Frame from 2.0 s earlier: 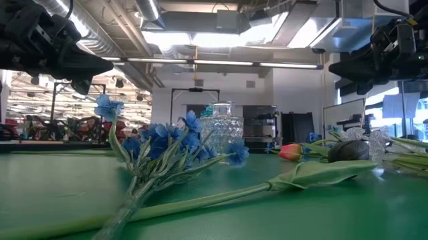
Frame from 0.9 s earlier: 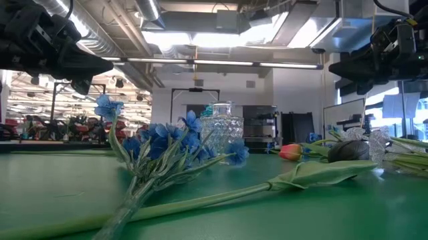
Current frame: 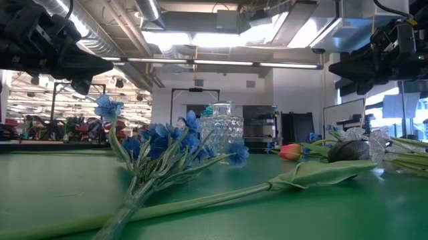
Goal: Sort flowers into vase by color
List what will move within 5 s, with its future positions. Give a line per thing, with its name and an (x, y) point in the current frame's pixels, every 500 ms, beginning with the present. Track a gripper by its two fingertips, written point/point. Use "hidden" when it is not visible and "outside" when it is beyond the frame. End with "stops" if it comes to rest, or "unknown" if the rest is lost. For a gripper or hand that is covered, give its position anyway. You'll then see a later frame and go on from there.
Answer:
blue flower sprig with thin green leaves: (324, 147) (324, 147) (324, 147) (324, 147) (324, 147) (324, 147) (324, 147) (324, 147) (314, 137) (288, 43) (270, 9)
robot's right gripper: (330, 70)/(330, 71) (330, 72)/(330, 72) (331, 55)/(330, 56) (329, 93)/(329, 94) (320, 63)/(320, 64) (361, 107)/(362, 108) (354, 140)/(366, 142) (355, 158)/(364, 159) (352, 153)/(353, 153) (294, 68)/(294, 68) (272, 7)/(272, 7)

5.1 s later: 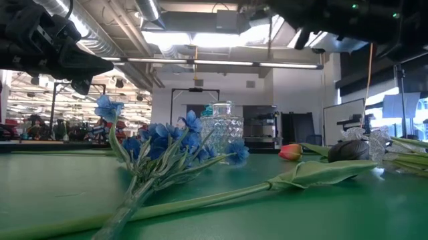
blue flower sprig with thin green leaves: (267, 7) (226, 11) (222, 21) (214, 33) (203, 51) stops
robot's left gripper: (111, 66)/(111, 66) (111, 66)/(111, 66) (111, 66)/(111, 66) (111, 66)/(111, 66) (111, 66)/(111, 66) (113, 52)/(113, 52) (119, 24)/(119, 24) (140, 50)/(140, 50) (137, 102)/(137, 102) (133, 129)/(133, 129) (137, 143)/(133, 146)
robot's right gripper: (265, 2)/(265, 3) (219, 28)/(219, 29) (221, 49)/(221, 50) (218, 58)/(221, 64) (235, 36)/(239, 50) (266, 21)/(266, 36) (266, 18)/(266, 33) (273, 6)/(272, 22) (276, 18)/(274, 32) (276, 17)/(273, 31) (276, 22)/(273, 36)

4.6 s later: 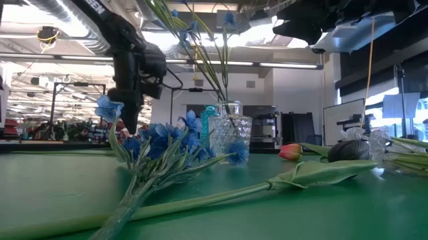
white flower sprig: hidden hidden hidden (161, 109) (169, 25) (193, 22) (204, 31) (191, 31) (201, 42) (205, 48) (203, 46)
robot's left gripper: (134, 133)/(133, 133) (133, 146)/(129, 149) (132, 151)/(130, 154) (141, 122)/(141, 122) (174, 16)/(174, 16) (200, 25)/(200, 25) (190, 34)/(190, 34) (187, 40)/(187, 40) (196, 43)/(196, 43) (200, 56)/(200, 56) (195, 42)/(195, 42)
robot's right gripper: (276, 17)/(273, 31) (275, 23)/(272, 37) (274, 26)/(271, 39) (274, 27)/(271, 41) (273, 24)/(271, 38) (276, 25)/(272, 41) (265, 42)/(264, 57) (260, 30)/(259, 45) (262, 35)/(260, 49) stops

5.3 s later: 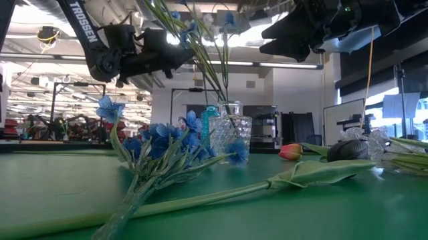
white flower sprig: (201, 41) (206, 53) (205, 65) (204, 72) (204, 78) stops
pink tulip: (115, 152) (115, 152) (115, 152) (115, 152) (115, 152) (115, 152) (115, 152) (121, 144) (140, 113) (144, 74) (148, 35)
robot's left gripper: (196, 51)/(196, 51) (201, 61)/(201, 61) (202, 76)/(203, 73) (203, 86)/(205, 82) (173, 80)/(175, 76) (120, 117)/(119, 114) (104, 153)/(104, 154) (107, 158)/(107, 159) (143, 101)/(143, 101) outside (153, 4)/(153, 4)
robot's right gripper: (262, 36)/(260, 50) (262, 35)/(260, 50) (262, 35)/(260, 50) (262, 38)/(261, 52) (263, 40)/(261, 54) (262, 41)/(261, 54) stops

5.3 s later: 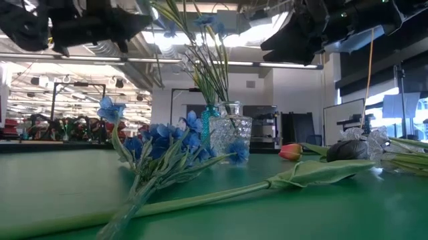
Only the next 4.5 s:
teal glass vase: (211, 131) (211, 131) (211, 131) (211, 131) (211, 131) (212, 131) (217, 131) (224, 131) (231, 131) (232, 131)
white flower sprig: (204, 78) (204, 78) (204, 78) (204, 78) (204, 78) (208, 79) (217, 82) (227, 85) (237, 89) (239, 90)
pink tulip: (150, 15) (168, 23) (177, 25) (185, 34) (192, 43) (198, 59) (203, 70) (206, 75) (209, 80) (209, 81)
robot's left gripper: (152, 19)/(152, 19) (173, 30)/(173, 30) (183, 28)/(183, 28) (192, 38)/(192, 38) (198, 45)/(198, 45) (201, 61)/(201, 61) (203, 82)/(203, 82) (203, 81)/(203, 81) (203, 81)/(203, 81) (201, 74)/(201, 74)
robot's right gripper: (261, 48)/(264, 59) (261, 51)/(266, 61) (261, 51)/(266, 61) (261, 51)/(266, 61) (261, 51)/(266, 62) (254, 67)/(261, 75) (252, 61)/(258, 70) (252, 62)/(258, 70) (255, 70)/(263, 76) (254, 64)/(265, 70)

